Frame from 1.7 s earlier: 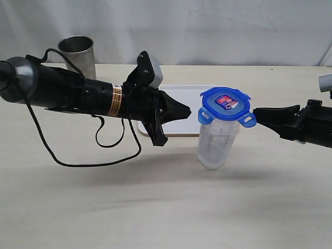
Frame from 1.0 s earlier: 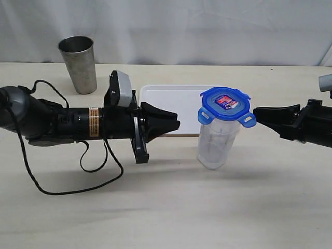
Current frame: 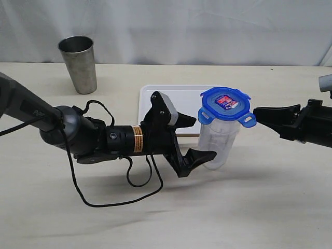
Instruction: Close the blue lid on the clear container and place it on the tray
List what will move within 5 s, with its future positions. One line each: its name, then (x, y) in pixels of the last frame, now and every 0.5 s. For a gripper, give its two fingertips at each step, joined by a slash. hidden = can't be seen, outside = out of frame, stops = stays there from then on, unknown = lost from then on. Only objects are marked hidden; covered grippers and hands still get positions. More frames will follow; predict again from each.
clear container with blue lid: (220, 128) (220, 128) (220, 128) (220, 128) (220, 128) (220, 127) (220, 127) (221, 127) (220, 127) (199, 130) (179, 134)
robot's left gripper: (198, 124)/(216, 156) (200, 124)/(219, 160) (201, 125)/(226, 158) (217, 113)/(243, 149) (218, 117)/(245, 151) (223, 110)/(252, 143) (217, 115)/(247, 145) (218, 116)/(246, 144) (221, 119)/(241, 140) (210, 116)/(222, 139) (187, 129)/(189, 153)
robot's right gripper: (252, 113)/(253, 113) (252, 113)/(253, 113) (252, 113)/(253, 113) (252, 113)/(253, 113) (252, 113)/(253, 113) (252, 113)/(253, 113) (252, 113)/(253, 113) (252, 113)/(253, 113) (252, 113)/(253, 113) (252, 112)/(253, 112) (242, 112)/(249, 110)

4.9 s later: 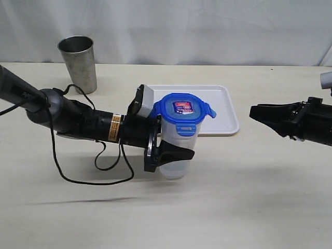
clear container with blue lid: (179, 134) (175, 132) (171, 130) (168, 127) (167, 126) (165, 125) (162, 124) (161, 123) (165, 125) stops
robot's left gripper: (192, 130)/(195, 155) (181, 124)/(183, 150) (182, 124)/(183, 151) (182, 123)/(183, 150) (181, 123)/(183, 149) (180, 122)/(181, 148) (177, 120)/(179, 146) (175, 119)/(178, 145) (180, 122)/(181, 149) stops
robot's right gripper: (248, 111)/(254, 109) (244, 100)/(257, 99) (259, 52)/(275, 52) (247, 67)/(260, 68) (186, 91)/(204, 93) (176, 105)/(192, 108) (162, 110)/(178, 115) (161, 107)/(177, 111) (170, 99)/(194, 95) (174, 92)/(189, 78) (169, 125)/(174, 99)

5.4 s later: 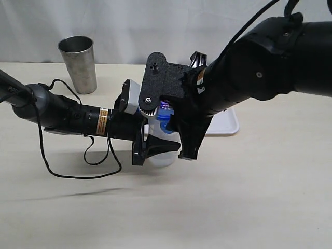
clear container with blue lid: (165, 125) (162, 121) (161, 119) (162, 121) (163, 126) (164, 131) (163, 136) (160, 138) (161, 137) (164, 130) (163, 122)
robot's left gripper: (179, 121)/(181, 147) (177, 118)/(181, 142) (174, 115)/(179, 138) (176, 116)/(179, 141) (182, 126)/(179, 158) (183, 129)/(178, 161) (183, 133)/(176, 165) (183, 135)/(175, 168) (182, 135)/(174, 168) (177, 128)/(173, 159) (173, 120)/(174, 146)
robot's right gripper: (172, 128)/(175, 104) (171, 128)/(170, 104) (168, 123)/(167, 101) (167, 123)/(171, 96) (156, 117)/(169, 91) (178, 113)/(192, 94) (166, 122)/(174, 105) (164, 133)/(171, 120) (163, 135)/(170, 124) (185, 112)/(190, 105) (183, 108)/(189, 102)

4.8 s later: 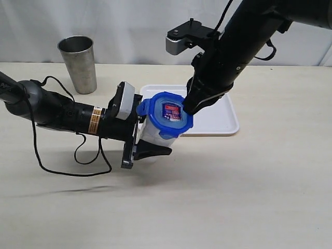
clear container with blue lid: (162, 123) (163, 120) (164, 119) (164, 118) (164, 118) (163, 117) (163, 115) (163, 116) stops
robot's left gripper: (174, 123)/(173, 152) (171, 119)/(172, 145) (170, 120)/(171, 146) (167, 118)/(171, 142) (167, 118)/(171, 142) (166, 117)/(171, 140) (165, 116)/(171, 138) (165, 116)/(170, 139) stops
robot's right gripper: (186, 111)/(192, 105) (188, 111)/(193, 106) (191, 107)/(194, 105) (177, 68)/(194, 63) (152, 85)/(172, 77) (151, 95)/(165, 88) (153, 94)/(165, 86) (151, 94)/(164, 84) (161, 48)/(177, 37) (222, 21)/(225, 18) outside

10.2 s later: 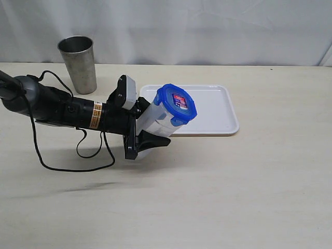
clear container with blue lid: (164, 119) (164, 119) (165, 102) (165, 91) (164, 81) (164, 70) (166, 66) (179, 67) (192, 67) (192, 75) (184, 88)
robot's left gripper: (167, 117)/(170, 142) (167, 117)/(170, 142) (169, 99)/(176, 124) (178, 63)/(183, 89) (172, 59)/(159, 81) (170, 56)/(151, 73) (177, 58)/(155, 72) (190, 71)/(180, 96) (201, 53)/(215, 76) (196, 81)/(208, 99) (189, 89)/(198, 105)

